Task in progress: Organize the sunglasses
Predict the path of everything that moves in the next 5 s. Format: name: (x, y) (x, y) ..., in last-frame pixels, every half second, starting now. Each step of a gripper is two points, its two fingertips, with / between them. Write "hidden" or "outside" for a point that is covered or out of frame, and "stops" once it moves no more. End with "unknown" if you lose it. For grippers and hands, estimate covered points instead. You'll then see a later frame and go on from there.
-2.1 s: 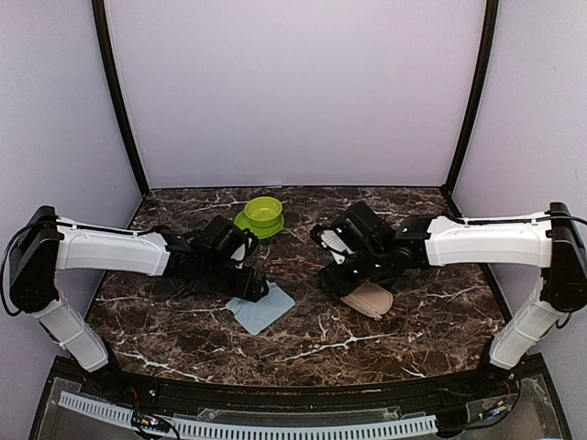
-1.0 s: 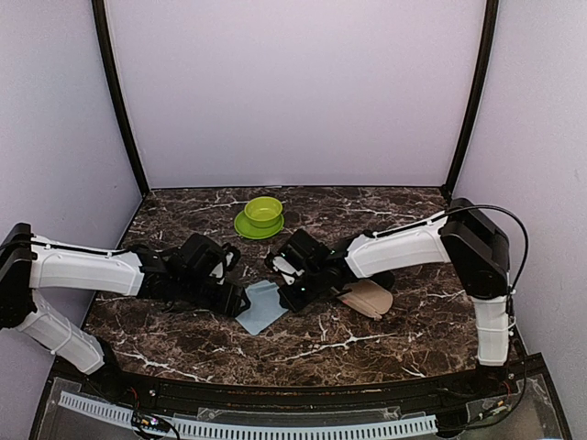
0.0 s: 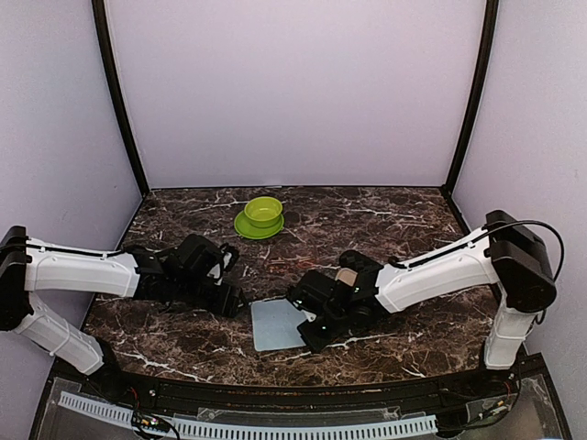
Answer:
robot's left gripper: (226, 299)/(247, 305) (241, 301)/(260, 308) (256, 294)/(273, 302) (275, 291)/(288, 296) (291, 295)/(301, 300) (301, 290)/(311, 295) (306, 293)/(313, 297) (307, 295)/(309, 297) (302, 296)/(302, 296) (298, 291)/(298, 291) (300, 290)/(300, 290)
robot's right gripper: (307, 338)/(308, 338) (310, 317)/(320, 312) (306, 325)/(317, 319) (305, 343)/(316, 338) (312, 339)/(315, 338) (326, 330)/(327, 329) (328, 327)/(329, 327) (329, 326)/(330, 326) (326, 323)/(327, 322) (326, 315)/(327, 315) (328, 315)/(329, 315)

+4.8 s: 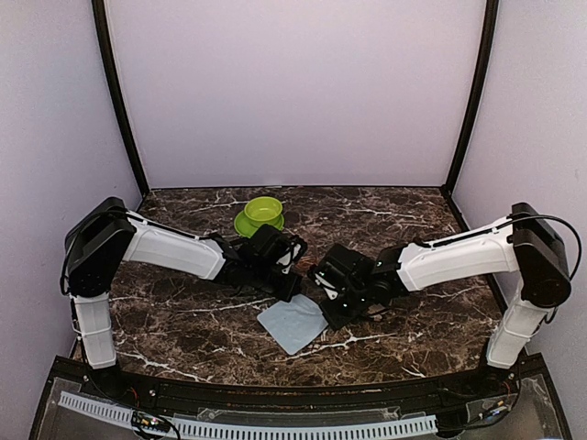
light blue cleaning cloth: (293, 324) (292, 323) (287, 326) (284, 328) stops
robot's left gripper: (299, 290)/(299, 291) (297, 288)/(298, 288) (288, 297)/(288, 297) (281, 305)/(281, 305) (275, 310)/(276, 310) (275, 310)/(275, 310) (268, 310)/(274, 313) (258, 311)/(264, 314) (257, 308)/(265, 311) (259, 308)/(266, 312) (253, 310)/(261, 314)
robot's right gripper: (329, 315)/(330, 315) (322, 320)/(323, 319) (310, 326)/(311, 325) (302, 336)/(303, 335) (295, 342)/(296, 341) (290, 342)/(291, 341) (283, 347)/(287, 343) (286, 355)/(292, 351) (285, 347)/(294, 342) (286, 347)/(294, 343) (291, 352)/(297, 349)

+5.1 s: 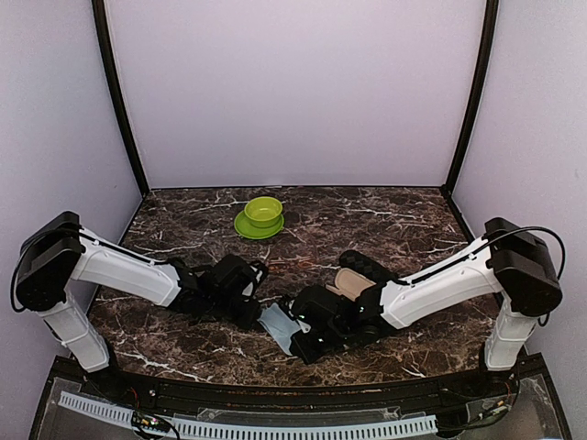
robot's left gripper: (251, 309)/(259, 314) (244, 305)/(253, 310) (253, 314)/(262, 319) (252, 314)/(261, 319) (249, 311)/(258, 317) (247, 310)/(256, 316) (244, 308)/(256, 315) (256, 295)/(269, 302) (266, 295)/(278, 301) (268, 298)/(278, 303) (277, 298)/(285, 304)
robot's right gripper: (291, 352)/(297, 349) (293, 352)/(297, 349) (293, 352)/(297, 349) (294, 352)/(297, 350) (295, 352)/(298, 350) (298, 352)/(301, 350) (306, 340)/(314, 336) (307, 340)/(316, 336) (305, 340)/(311, 338) (309, 338)/(310, 337) (321, 330)/(322, 329)

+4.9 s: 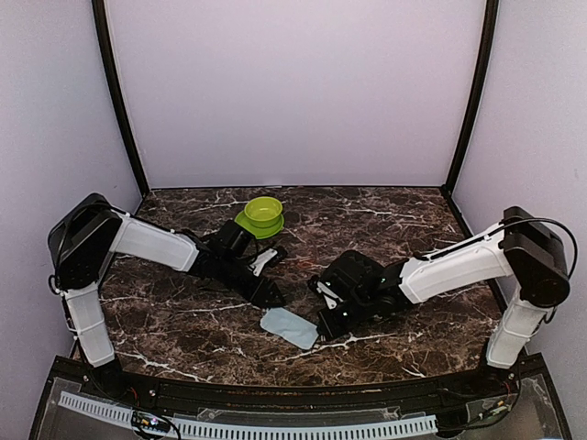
light blue cleaning cloth: (290, 327) (294, 327) (294, 327) (297, 324) (311, 306) (326, 295) (336, 296) (346, 297) (352, 298) stops
robot's left gripper: (275, 298)/(284, 304) (277, 302)/(282, 306) (279, 307)/(281, 309) (279, 309)/(280, 309) (288, 294)/(289, 294) (317, 275)/(317, 276) (332, 278)/(333, 278) (338, 274)/(339, 275) (335, 281)/(336, 281) stops
robot's right gripper: (319, 330)/(320, 330) (324, 330)/(325, 330) (324, 330)/(325, 330) (323, 326)/(324, 325) (332, 312)/(333, 311) (357, 305)/(358, 305) (378, 303)/(379, 302) (384, 299)/(385, 298) (378, 307)/(379, 306) stops

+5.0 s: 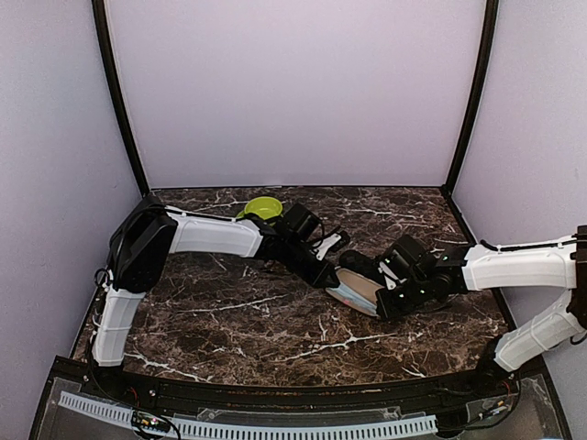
light blue cleaning cloth: (353, 297) (353, 297) (353, 298) (352, 301) (351, 303) (350, 304) (349, 305) (349, 305) (350, 310) (351, 307) (350, 301)
open glasses case with tan lining: (360, 294) (360, 294) (360, 294) (359, 295) (356, 297) (356, 298) (355, 299) (354, 300) (354, 305) (354, 301) (353, 295)
robot's left gripper: (337, 285)/(337, 285) (337, 284)/(337, 285) (338, 286)/(338, 286) (338, 288)/(338, 288) (338, 289)/(338, 290) (337, 291)/(338, 293) (333, 294)/(337, 297) (326, 300)/(332, 305) (324, 307)/(330, 313) (318, 299)/(325, 305) (316, 291)/(324, 298)

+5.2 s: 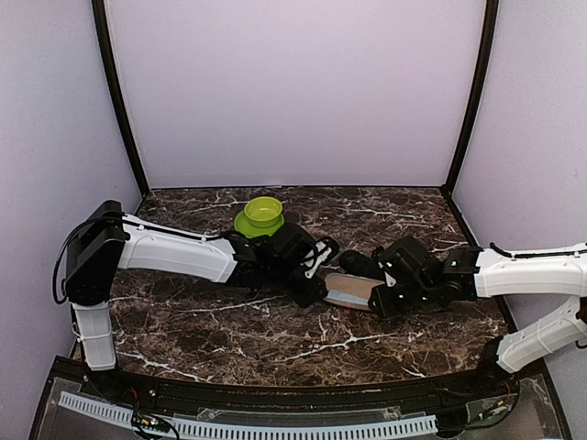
thin pink-tinted sunglasses: hidden hidden (290, 265) (290, 265) (290, 265) (291, 265) (292, 269) (294, 275) (295, 280) (293, 284) (290, 287)
robot's left gripper: (317, 286)/(325, 294) (301, 269)/(316, 280) (262, 239)/(278, 243) (269, 252)/(279, 255) (274, 253)/(277, 253) (270, 252)/(271, 252) (275, 256)/(277, 257) (276, 255)/(278, 256) (268, 250)/(270, 250) (266, 256)/(267, 257) (265, 257)/(267, 258)
robot's right gripper: (369, 304)/(385, 299) (362, 295)/(382, 290) (350, 278)/(370, 273) (349, 280)/(368, 276) (349, 282)/(368, 277) (340, 271)/(361, 266) (317, 249)/(336, 246) (317, 258)/(327, 257) (314, 264)/(331, 261) (309, 273)/(327, 267) (300, 282)/(316, 274)

